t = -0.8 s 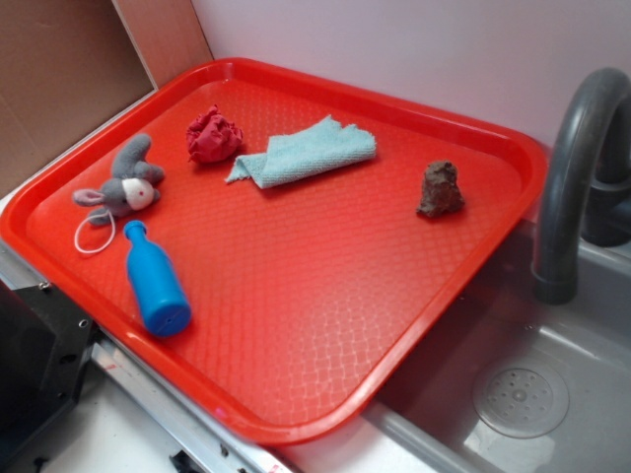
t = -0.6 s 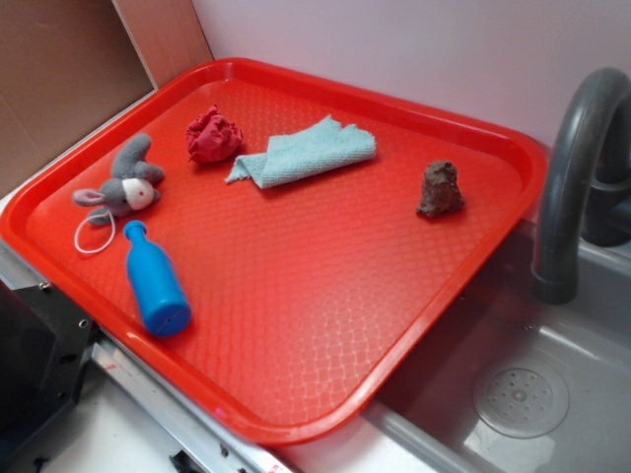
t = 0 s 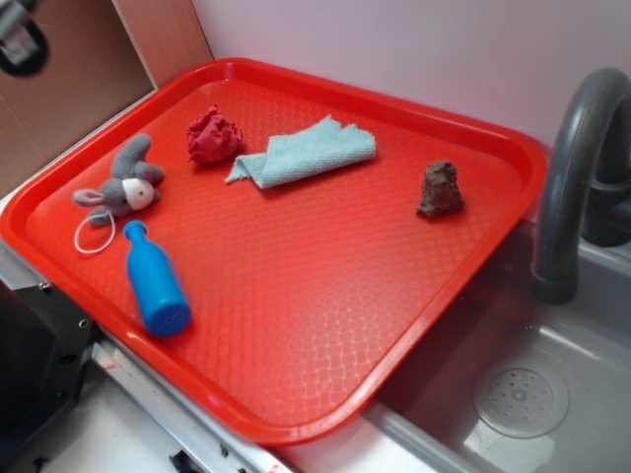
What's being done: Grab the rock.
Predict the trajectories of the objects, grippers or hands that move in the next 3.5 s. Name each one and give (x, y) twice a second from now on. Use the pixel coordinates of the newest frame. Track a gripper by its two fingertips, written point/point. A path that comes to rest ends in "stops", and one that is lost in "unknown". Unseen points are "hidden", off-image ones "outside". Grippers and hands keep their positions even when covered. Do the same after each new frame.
brown rock: (440, 190) (440, 190) (440, 190) (440, 190) hidden (440, 190) (382, 174) (251, 92)
robot's right gripper: outside/(36, 56) (146, 74)/(178, 113) (279, 104)/(303, 145) (391, 139)/(409, 182) (442, 173)/(454, 221) (460, 185)/(469, 224) (388, 164)/(411, 196) (215, 93)/(257, 97)

